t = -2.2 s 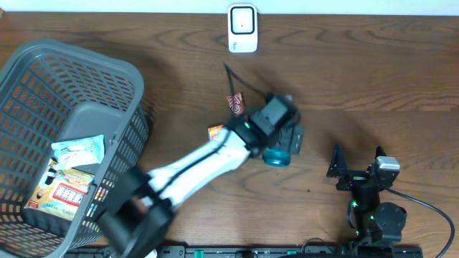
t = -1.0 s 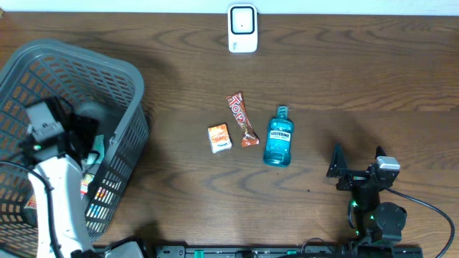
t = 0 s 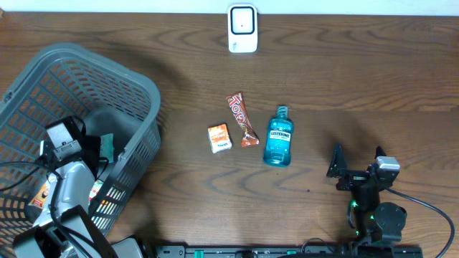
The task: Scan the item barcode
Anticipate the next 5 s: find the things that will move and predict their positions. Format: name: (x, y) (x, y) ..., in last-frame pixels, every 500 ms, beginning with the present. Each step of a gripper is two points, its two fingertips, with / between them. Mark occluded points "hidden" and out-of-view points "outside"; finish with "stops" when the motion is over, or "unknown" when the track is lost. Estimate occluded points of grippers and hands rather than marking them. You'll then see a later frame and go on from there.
grey plastic basket: (72, 149) (72, 149) (72, 149) (72, 149) (72, 149) (72, 149) (72, 149) (72, 149) (64, 146) (56, 141) (54, 140)
light teal wipes pack: (88, 150) (57, 125) (152, 106) (227, 117) (267, 125) (253, 128) stops
yellow snack bag: (67, 193) (67, 193) (67, 193) (67, 193) (67, 193) (67, 193) (67, 193) (67, 193) (61, 190) (54, 188) (52, 188)
small orange tissue pack: (219, 138) (219, 138) (219, 138) (219, 138) (219, 138) hidden hidden (209, 140) stops
robot's left gripper: (87, 158)/(89, 144) (51, 125)/(52, 117) (149, 101)/(156, 106) (255, 117)/(260, 120) (265, 119)/(270, 120) (242, 124)/(255, 123) (228, 97)/(261, 101) (181, 114)/(196, 115) (169, 113)/(173, 112) (139, 99)/(143, 97) (154, 75)/(158, 75)

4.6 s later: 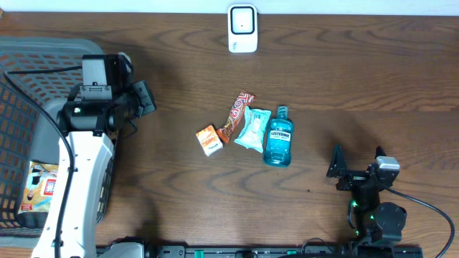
yellow snack bag: (52, 188) (52, 188) (52, 188) (52, 188) (51, 188) (51, 185) (63, 177) (128, 151) (193, 126) (232, 115) (229, 125)
robot's left gripper: (143, 97)/(147, 95) (148, 72)/(156, 72) (40, 126)/(72, 92) (31, 199)/(40, 156) (55, 213)/(61, 176) (63, 203)/(69, 178) (54, 164)/(54, 161) (30, 53)/(33, 52) (200, 96)/(204, 98) (233, 118)/(236, 118) (232, 133)/(235, 132)

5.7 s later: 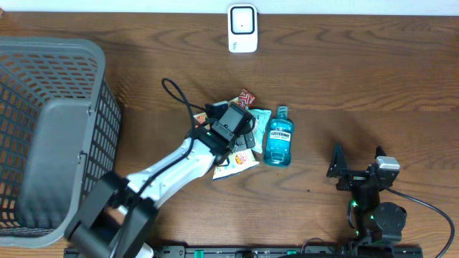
robot's left gripper: (214, 140)/(246, 133) (212, 38)/(260, 46) outside outside/(49, 37) outside outside/(11, 84) outside outside outside outside (98, 147)/(142, 154)

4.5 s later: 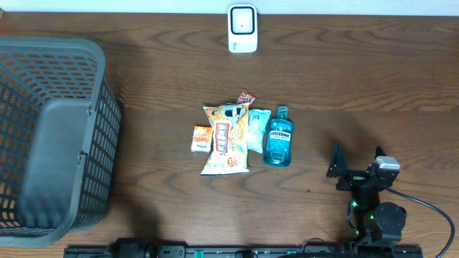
robot's left gripper: outside (98, 147)/(142, 154) (130, 141)/(167, 146) (133, 150)/(164, 146) stops
robot's right gripper: (337, 144)/(375, 146) (340, 142)/(371, 148) (329, 145)/(359, 146) (329, 149)/(360, 156) (324, 128)/(355, 138) (287, 132)/(315, 135) (278, 137)/(308, 137) (283, 141)/(313, 146) (268, 135)/(298, 138) (267, 136)/(290, 139) (272, 140)/(291, 142)

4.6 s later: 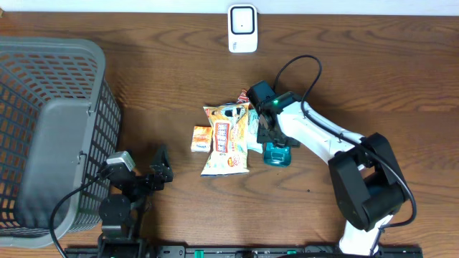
blue mouthwash bottle: (279, 138) (277, 143) (275, 148) (260, 153) (272, 150) (278, 142) (275, 140) stops
light teal wipes pack: (253, 129) (251, 130) (250, 130) (237, 133) stops
yellow snack bag: (226, 139) (225, 140) (225, 140) (213, 145) stops
red candy bar: (236, 115) (234, 115) (233, 115) (223, 116) stops
small orange tissue pack: (202, 139) (202, 139) (202, 139) (190, 143) stops
robot's right gripper: (268, 137)/(291, 140) (273, 141)/(289, 142) (271, 151)/(287, 147) (252, 160)/(265, 156) (264, 157)/(271, 156) (276, 147)/(283, 144) (268, 143)/(281, 138) (265, 138)/(280, 132) (263, 129)/(280, 124) (280, 113)/(308, 107) (261, 151)/(294, 144)

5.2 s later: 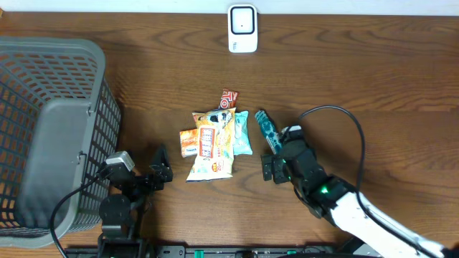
blue mouthwash bottle: (273, 140) (273, 138) (271, 137) (262, 156) (249, 188) (243, 165) (242, 104) (235, 51) (246, 28) (261, 12) (366, 38)
robot's right gripper: (262, 157)/(294, 150) (273, 160)/(283, 158) (278, 158)/(286, 156) (262, 187)/(268, 180) (254, 223)/(256, 214) (257, 197)/(262, 189) (245, 122)/(253, 115) (240, 64)/(248, 57) (251, 29)/(258, 23) (267, 24)/(273, 20) (371, 38)/(377, 35)

